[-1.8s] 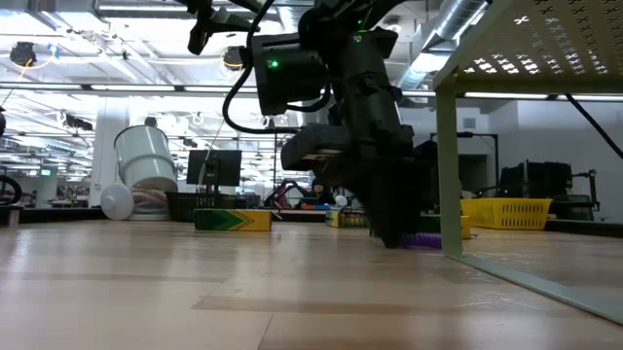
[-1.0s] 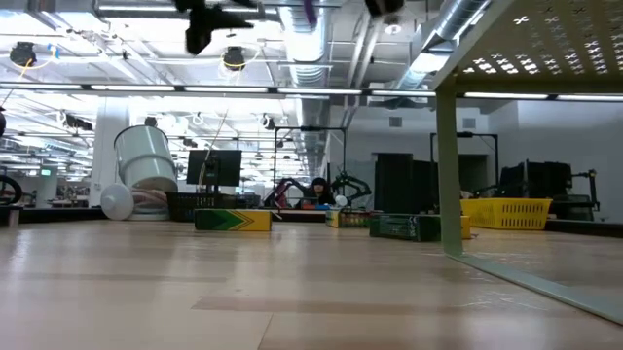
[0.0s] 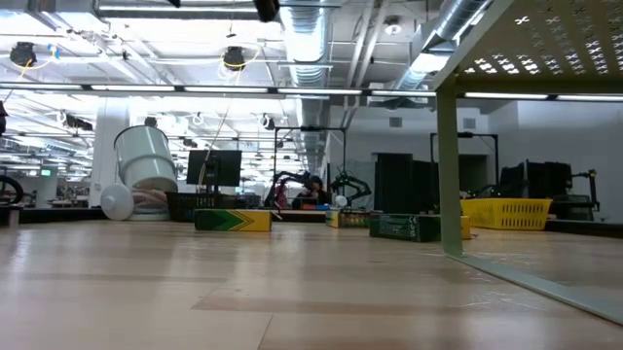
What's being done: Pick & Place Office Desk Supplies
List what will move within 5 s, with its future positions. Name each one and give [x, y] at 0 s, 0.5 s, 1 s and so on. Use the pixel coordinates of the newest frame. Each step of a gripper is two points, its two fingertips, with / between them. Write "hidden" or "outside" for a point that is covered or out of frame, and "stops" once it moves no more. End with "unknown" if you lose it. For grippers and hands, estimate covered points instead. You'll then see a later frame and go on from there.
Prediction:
purple marker: hidden hidden hidden hidden hidden hidden hidden [221, 96] [209, 162] hidden hidden
robot's left gripper: outside outside outside outside outside outside outside [218, 112]/[219, 112] [204, 167]/[206, 167] [202, 164]/[213, 165] [243, 96]/[249, 85]

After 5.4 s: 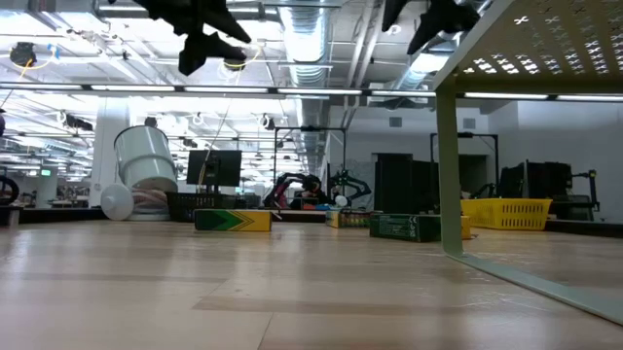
green and yellow crayon box: [233, 220] [233, 220] [233, 220] [233, 220] [233, 220] [224, 220] [224, 220] [207, 219] [203, 219] [214, 199] [224, 179]
robot's left gripper: [246, 60]/[250, 45] [244, 114]/[249, 102] [234, 47]/[236, 28] [222, 20]/outside [225, 12]/outside [226, 9]/outside [227, 6]/outside [228, 3]/outside outside outside outside
robot's right gripper: [384, 36]/[408, 57] [315, 6]/[331, 42] [291, 124]/[310, 152] [273, 181]/[293, 205] [266, 208]/[288, 230] [257, 194]/[274, 216] [255, 203]/[271, 224] [246, 201]/[257, 219] [247, 202]/[255, 215] [247, 203]/[247, 204] [224, 151]/[224, 151]

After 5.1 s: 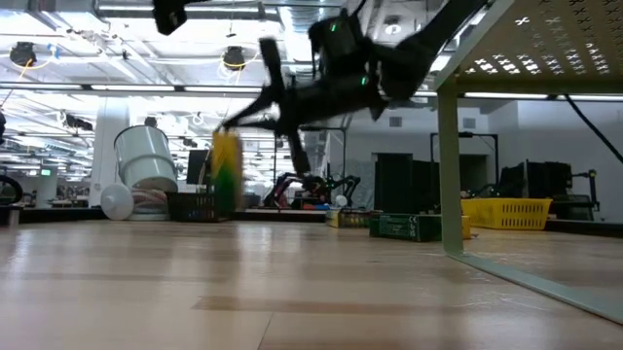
green and yellow crayon box: [226, 175] [245, 154] [265, 133] [278, 136] [283, 174] [287, 212] [282, 226] stops
robot's left gripper: outside [168, 45]/[161, 22] [204, 52]/[209, 33] outside outside outside [196, 33]/outside [204, 163]/[226, 129] [196, 206]/[218, 180] [225, 230]/[247, 203] [239, 226]/[256, 206]
robot's right gripper: [224, 130]/[224, 130] [258, 54]/[258, 54] [265, 66]/[265, 66] [278, 24]/[278, 24] outside outside [311, 39]/[311, 39] [324, 25]/[332, 38] outside/[348, 18] outside outside

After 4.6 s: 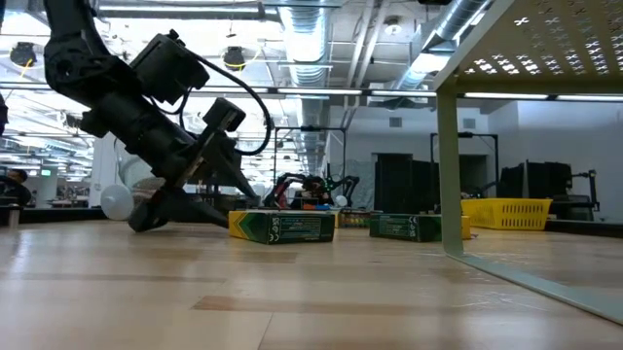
green and yellow crayon box: [282, 226] [288, 227] [283, 207] [188, 121] [97, 47] hidden hidden hidden hidden hidden hidden
robot's left gripper: [229, 231]/[250, 204] [241, 224]/[255, 207] [254, 197]/[254, 197] [207, 73]/[207, 73] outside outside outside stops
robot's right gripper: outside outside outside/[368, 1] outside/[368, 2] outside/[366, 6] outside/[364, 6] outside/[360, 9] outside/[359, 13] outside/[359, 15] stops

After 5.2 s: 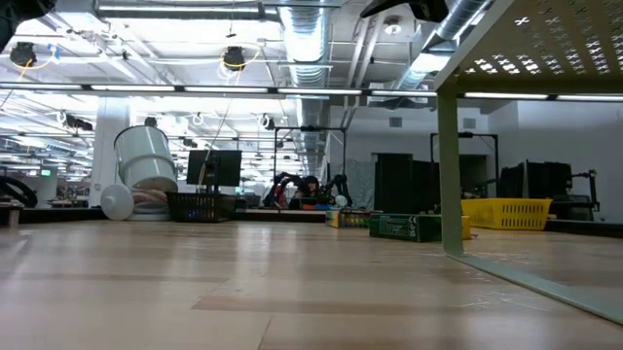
robot's left gripper: outside outside outside outside [245, 30]/[246, 8] [321, 120]/[322, 117] [346, 185]/[348, 191] [351, 192]/[354, 198] [355, 211]/[357, 218] [355, 209]/[357, 214] [355, 196]/[355, 196]
robot's right gripper: outside/[360, 19] outside/[361, 15] outside/[361, 15] outside/[362, 12] [394, 11]/[410, 31] [429, 16]/[445, 33] outside/[464, 10] outside/[466, 10] outside/[472, 12] outside/[488, 10] outside/[487, 11]

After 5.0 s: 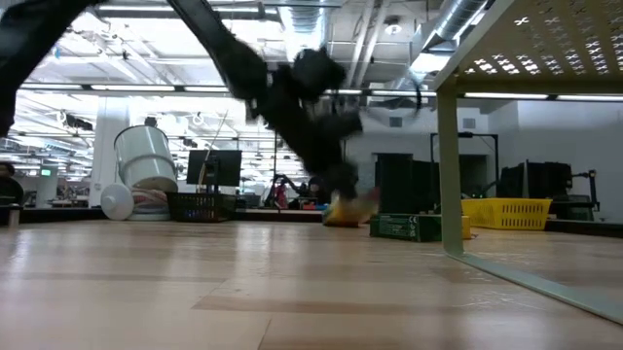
yellow crayon box with red print: [350, 208] [277, 100] [198, 31] hidden hidden hidden hidden hidden hidden hidden hidden
robot's left gripper: [355, 196]/[355, 196] [303, 66]/[303, 66] outside outside outside outside outside outside outside outside outside
robot's right gripper: outside/[487, 11] outside/[475, 11] outside/[446, 2] outside/[441, 0] outside outside outside outside outside stops

